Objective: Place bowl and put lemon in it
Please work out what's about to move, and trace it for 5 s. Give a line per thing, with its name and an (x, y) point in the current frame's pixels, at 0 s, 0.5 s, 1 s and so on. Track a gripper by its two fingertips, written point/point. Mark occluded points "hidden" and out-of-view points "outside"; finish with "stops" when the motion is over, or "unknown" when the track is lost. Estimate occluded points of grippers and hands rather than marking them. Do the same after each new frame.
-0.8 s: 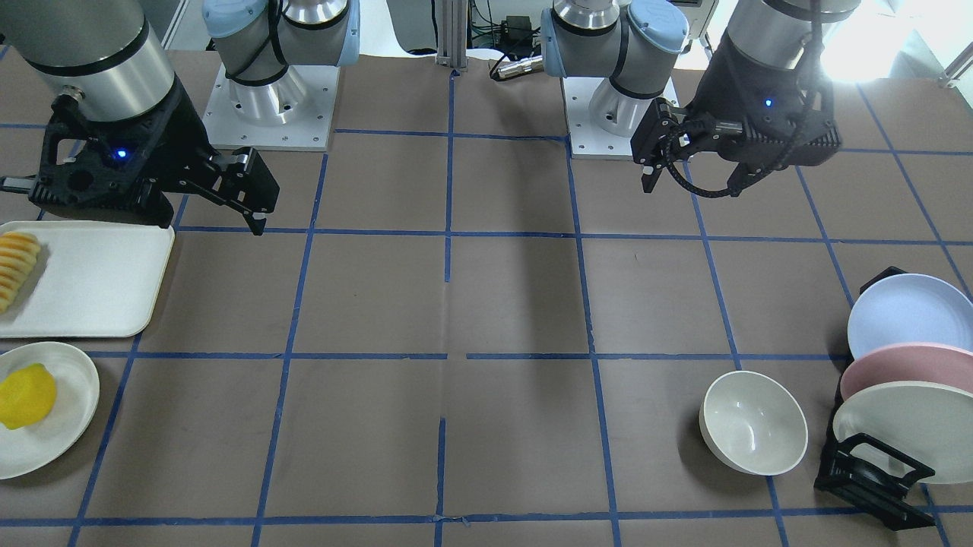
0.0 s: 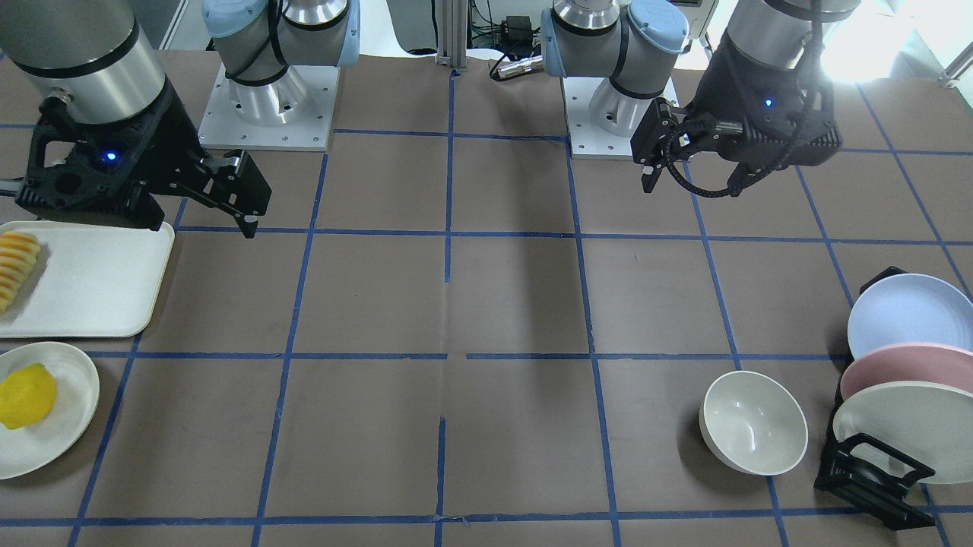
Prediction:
white bowl: (754, 422) (754, 422) (754, 422) (754, 422) (754, 422) (754, 422) (751, 422) (724, 424) (680, 423) (553, 398) (485, 380)
yellow lemon: (26, 397) (26, 397) (26, 397) (26, 397) (26, 397) (26, 397) (24, 398) (17, 396) (12, 392) (26, 373) (78, 357)
robot's left gripper: (725, 192)/(647, 189) (731, 194)/(653, 190) (815, 264)/(746, 257) (828, 366)/(765, 361) (833, 407)/(775, 405) (816, 421)/(763, 418) (790, 429)/(778, 428) (793, 431)/(793, 431) (721, 428)/(721, 428) (591, 399)/(591, 399) (522, 380)/(522, 380)
robot's right gripper: (251, 231)/(165, 224) (188, 274)/(101, 261) (100, 334)/(20, 318) (48, 376)/outside (56, 393)/outside (53, 391)/outside (60, 397)/outside (55, 401)/(10, 408) (43, 393)/outside (55, 373)/(5, 379) (115, 356)/(64, 359)

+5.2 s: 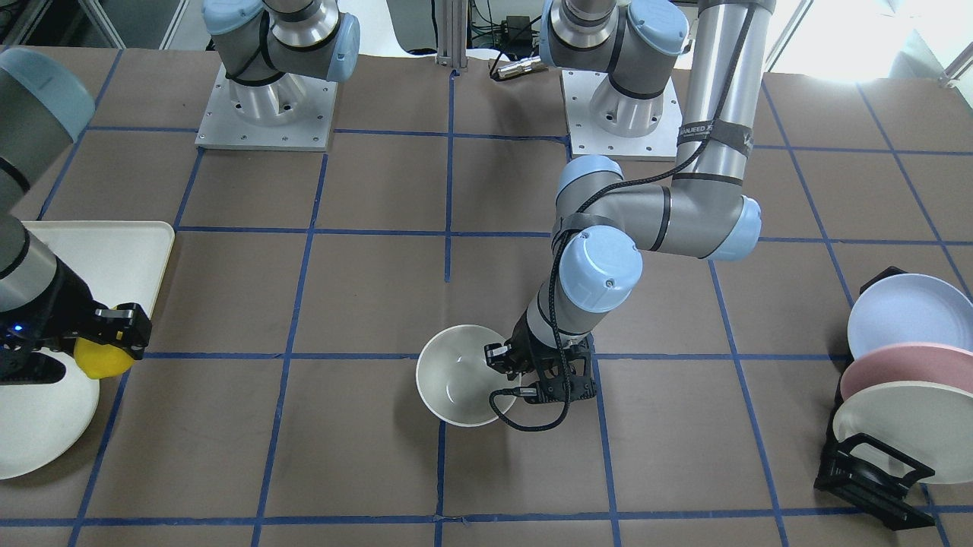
white bowl: (468, 375) (450, 364) stops
yellow lemon: (102, 351) (201, 334) (281, 332) (360, 332) (425, 334) (433, 346) (440, 359) (445, 370) stops
robot's left gripper: (511, 375)/(511, 375) (498, 360)/(486, 361) (571, 344)/(517, 350) (674, 283)/(607, 282) (714, 230)/(641, 228) (716, 222)/(643, 221) stops
robot's right gripper: (143, 352)/(93, 353) (236, 338)/(188, 335) (295, 330)/(249, 326) (392, 328)/(349, 321) (452, 337)/(412, 331) (475, 346)/(436, 342) (474, 358)/(436, 355) (480, 358)/(428, 354) (473, 347)/(412, 341) (359, 296)/(285, 290) (280, 242)/(199, 239)

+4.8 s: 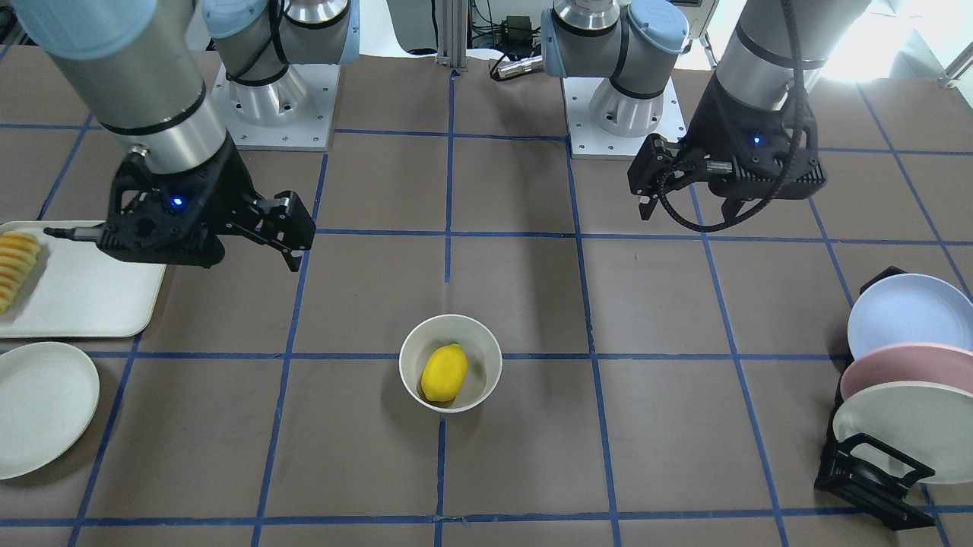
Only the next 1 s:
robot's right gripper: (297, 264)/(218, 261) (276, 233)/(195, 231) (277, 232)/(196, 229)

